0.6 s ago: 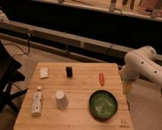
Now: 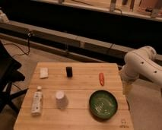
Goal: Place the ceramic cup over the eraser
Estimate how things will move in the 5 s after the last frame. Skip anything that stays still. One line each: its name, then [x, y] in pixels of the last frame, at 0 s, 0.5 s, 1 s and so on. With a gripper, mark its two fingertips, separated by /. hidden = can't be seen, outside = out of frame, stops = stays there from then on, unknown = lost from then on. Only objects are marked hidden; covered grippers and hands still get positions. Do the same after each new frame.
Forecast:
robot's right gripper: [124, 94]/[119, 76] [124, 94]/[119, 76] [124, 94]/[119, 76] [120, 94]/[116, 76] [119, 93]/[114, 75] [115, 92]/[111, 75] [111, 91]/[106, 74] [107, 91]/[103, 74] [104, 90]/[99, 73] [101, 90]/[96, 73] [97, 89]/[92, 73]

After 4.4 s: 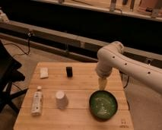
robot's right gripper: [101, 90]/[96, 73] [98, 90]/[93, 73] [94, 89]/[89, 73] [92, 89]/[86, 73] [87, 89]/[81, 73] [82, 90]/[76, 74] [78, 90]/[71, 75] [75, 91]/[68, 77] [73, 92]/[66, 78] [71, 93]/[64, 79] [71, 95]/[63, 81]

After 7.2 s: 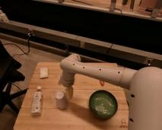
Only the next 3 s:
robot's right gripper: [70, 100]/[61, 86] [69, 100]/[60, 87] [69, 100]/[59, 87] [66, 101]/[57, 88] [65, 104]/[55, 90] [63, 105]/[56, 94] [60, 100]/[59, 98]

